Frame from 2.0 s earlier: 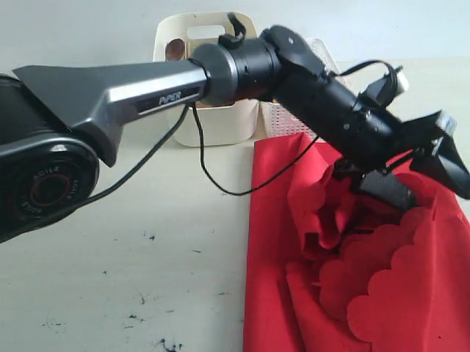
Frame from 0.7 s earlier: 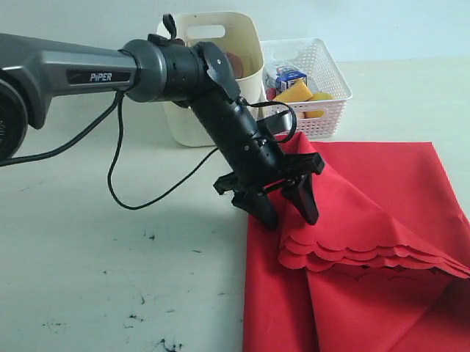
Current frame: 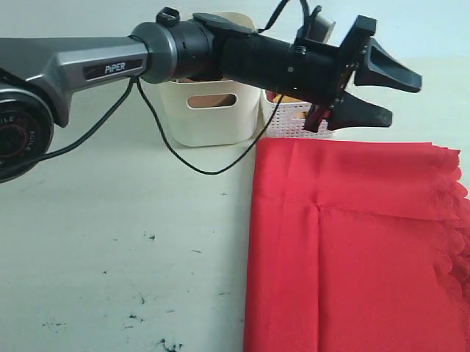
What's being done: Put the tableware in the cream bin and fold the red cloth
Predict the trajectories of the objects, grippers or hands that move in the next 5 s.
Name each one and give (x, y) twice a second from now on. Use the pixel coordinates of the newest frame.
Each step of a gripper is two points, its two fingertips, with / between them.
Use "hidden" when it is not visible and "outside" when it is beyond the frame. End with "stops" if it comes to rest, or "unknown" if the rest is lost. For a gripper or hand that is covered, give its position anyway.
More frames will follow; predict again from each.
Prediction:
red cloth: (358, 248) (358, 248) (358, 248) (358, 248) (367, 244) (385, 238) (405, 229) (426, 220) (425, 190) (418, 151) (413, 126)
robot's left gripper: (420, 119)/(452, 82) (357, 128)/(357, 128) (269, 121)/(270, 121) (196, 116)/(196, 116) (105, 136)/(105, 137) outside outside outside outside outside outside
robot's right gripper: outside (448, 207)/(448, 207) (387, 232)/(387, 232) (355, 246)/(356, 246) (366, 247)/(366, 247) (392, 241)/(392, 241) (446, 239)/(446, 239) outside (464, 191)/(464, 191) (446, 151)/(446, 151) (409, 122)/(409, 122)

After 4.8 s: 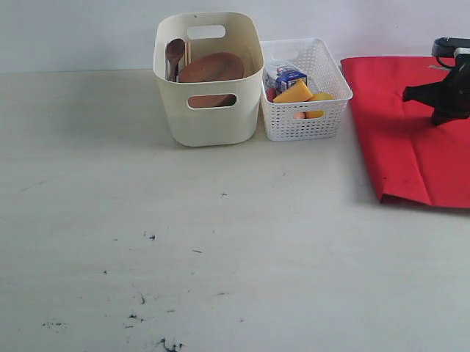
red cloth: (414, 129) (410, 121) stops
robot's right gripper: (434, 133)/(434, 133) (390, 115)/(390, 115) (414, 59)/(415, 59) outside outside stops

